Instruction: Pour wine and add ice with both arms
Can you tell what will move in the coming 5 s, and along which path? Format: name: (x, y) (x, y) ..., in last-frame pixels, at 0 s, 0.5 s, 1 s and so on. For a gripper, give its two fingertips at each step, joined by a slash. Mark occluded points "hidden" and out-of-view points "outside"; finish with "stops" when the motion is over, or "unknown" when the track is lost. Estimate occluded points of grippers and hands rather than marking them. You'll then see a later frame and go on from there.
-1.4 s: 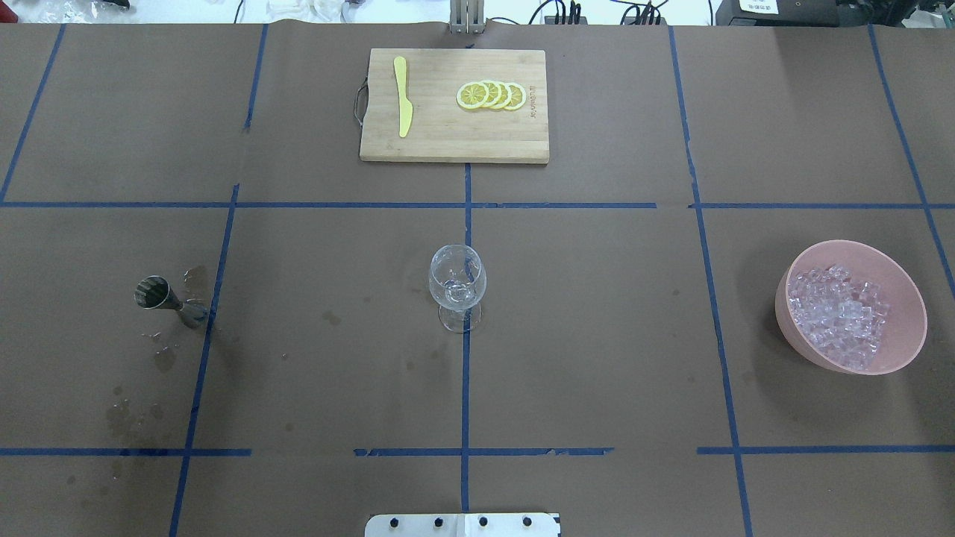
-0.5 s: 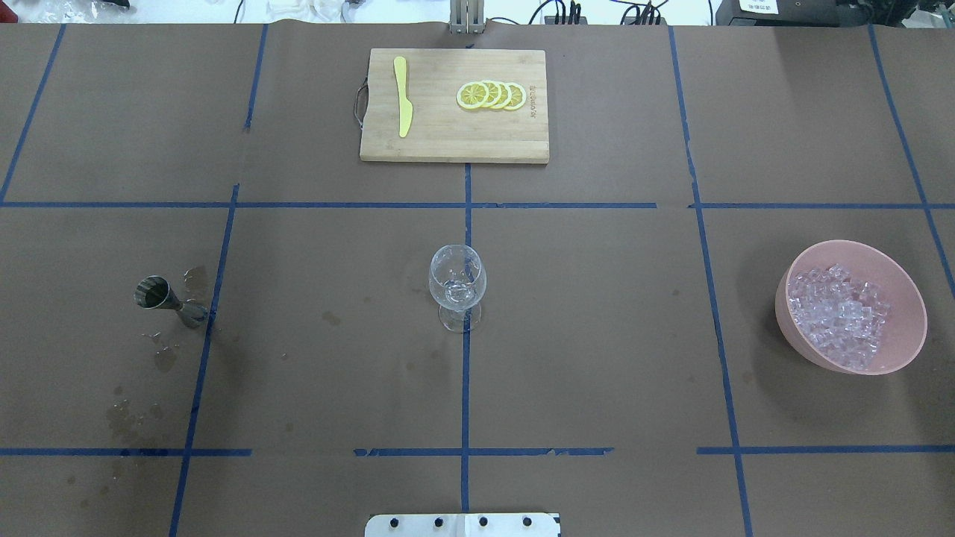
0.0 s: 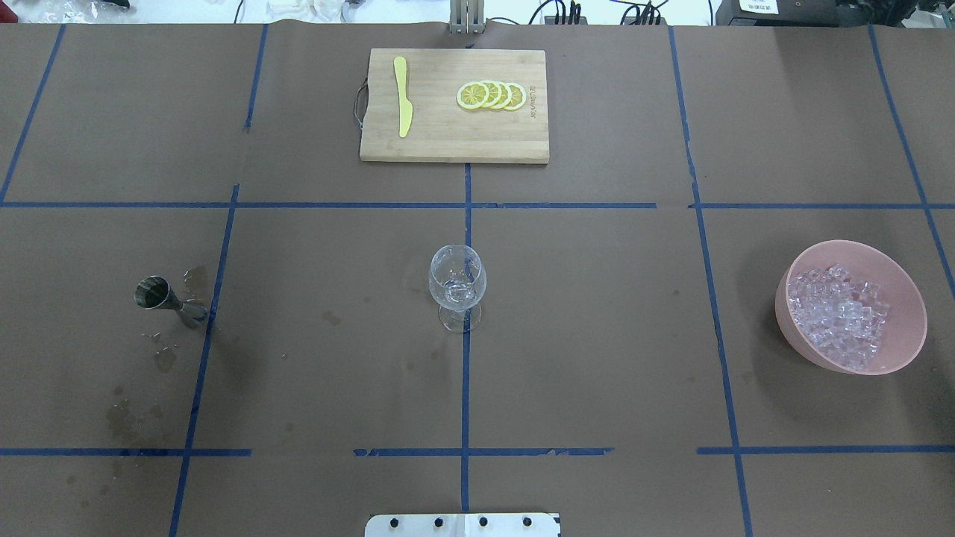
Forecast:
robot's left gripper: outside outside outside outside/(37, 139) (57, 178)/(118, 197) (105, 252)/(165, 259) (131, 277)/(188, 281) (137, 287)/(191, 291) (165, 294)/(198, 297) stops

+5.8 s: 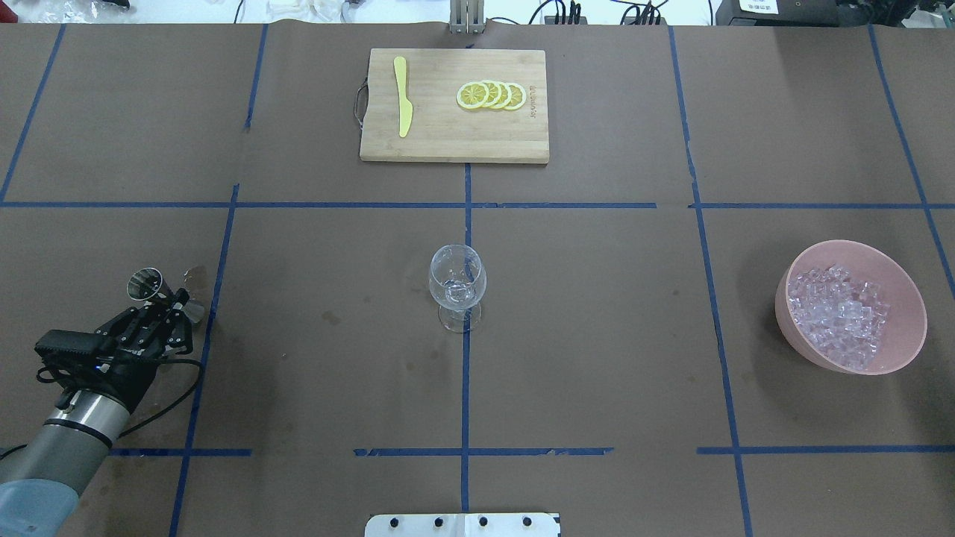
steel jigger: (164, 295) (164, 290) (193, 280) (241, 263) (322, 247) (382, 236) (398, 234) (398, 231) (402, 227) (404, 223) (406, 219)
robot's left gripper: (171, 292)/(184, 293) (171, 282)/(184, 287) (213, 273)/(225, 280) (255, 250)/(267, 259) (340, 231)/(353, 241) (373, 220)/(384, 232) (387, 216)/(396, 229) (391, 212)/(398, 225) (401, 209)/(406, 221) (403, 204)/(405, 216) (407, 199)/(407, 211)

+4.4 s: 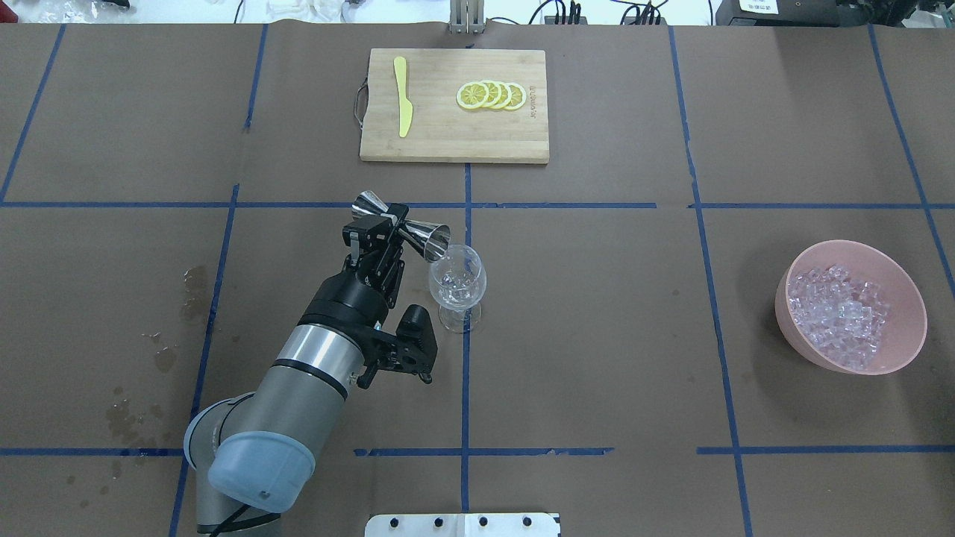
steel jigger: (403, 224) (406, 220) (408, 216) (382, 222) (350, 232) (314, 242) (239, 266) (189, 279) (158, 286) stops
robot's left gripper: (402, 206)/(405, 218) (406, 201)/(406, 212) (412, 197)/(410, 207) (411, 188)/(410, 199) (387, 184)/(391, 196) (312, 220)/(321, 232) (249, 249)/(261, 260) (200, 272)/(212, 281) (171, 283)/(183, 290) (159, 281)/(172, 286) (173, 287)/(185, 291)

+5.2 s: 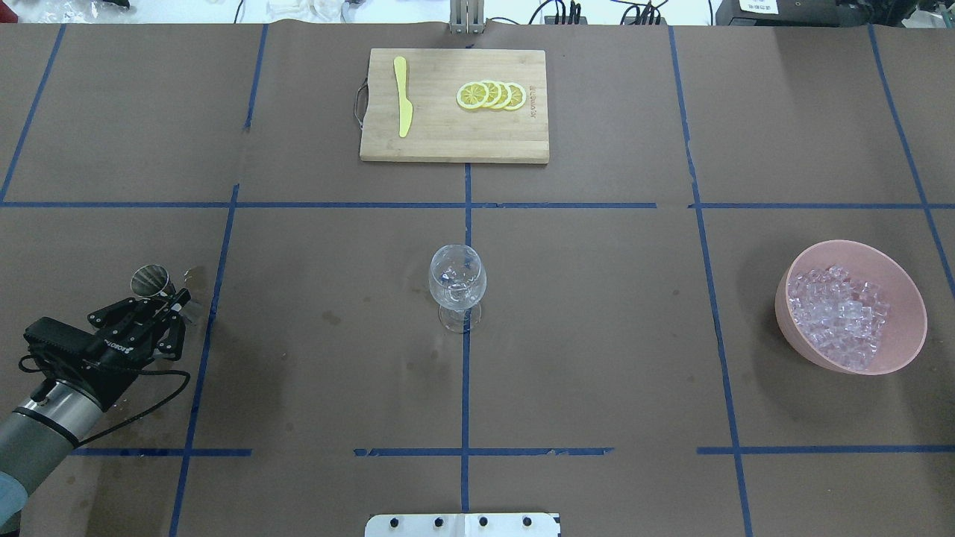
robot's left gripper: (175, 288)/(187, 293) (180, 293)/(192, 297) (184, 296)/(195, 301) (184, 299)/(198, 304) (165, 296)/(210, 314) (150, 284)/(204, 303) (126, 267)/(182, 282) (109, 234)/(164, 256) (28, 155)/(83, 188) outside outside

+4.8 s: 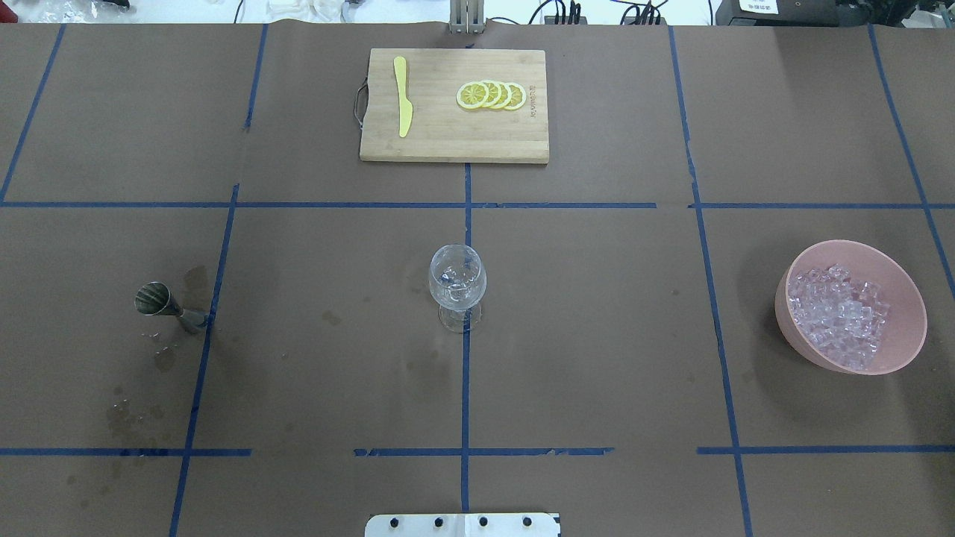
robot's right gripper: outside outside outside outside (925, 227)/outside (842, 257)/(895, 265) (833, 288)/(886, 295) (828, 306)/(877, 311) (827, 311)/(871, 315) (832, 311)/(856, 313) (814, 296)/(831, 297)

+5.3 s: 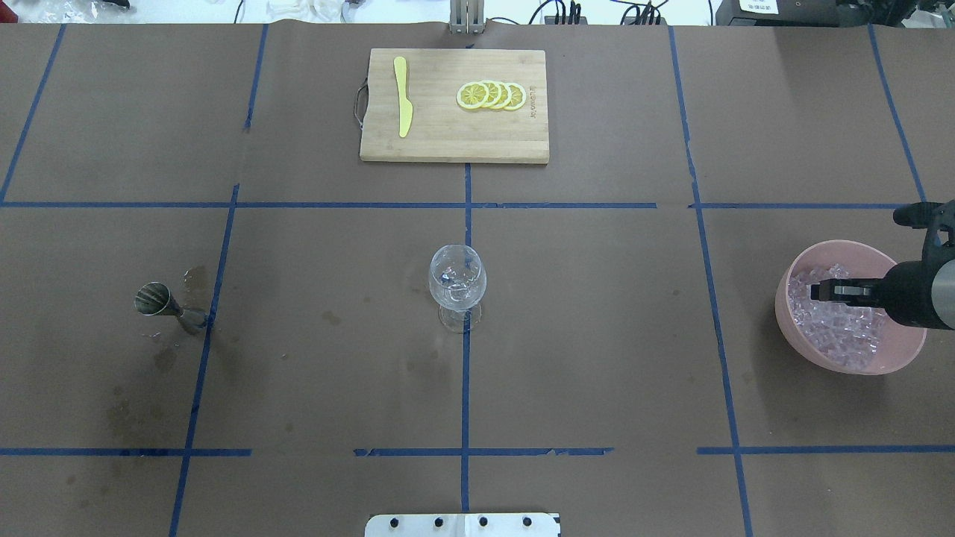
clear ice cube: (818, 295) (696, 266) (618, 248) hidden hidden hidden hidden (457, 283) stops
robot's right gripper: (785, 277)/(801, 278) (686, 252)/(704, 253) (560, 249)/(580, 249) (469, 265)/(490, 265) (436, 261)/(458, 261) (430, 260)/(463, 260) (407, 266)/(483, 266) (443, 249)/(517, 247) (600, 198)/(668, 184) (819, 178)/(880, 154) outside

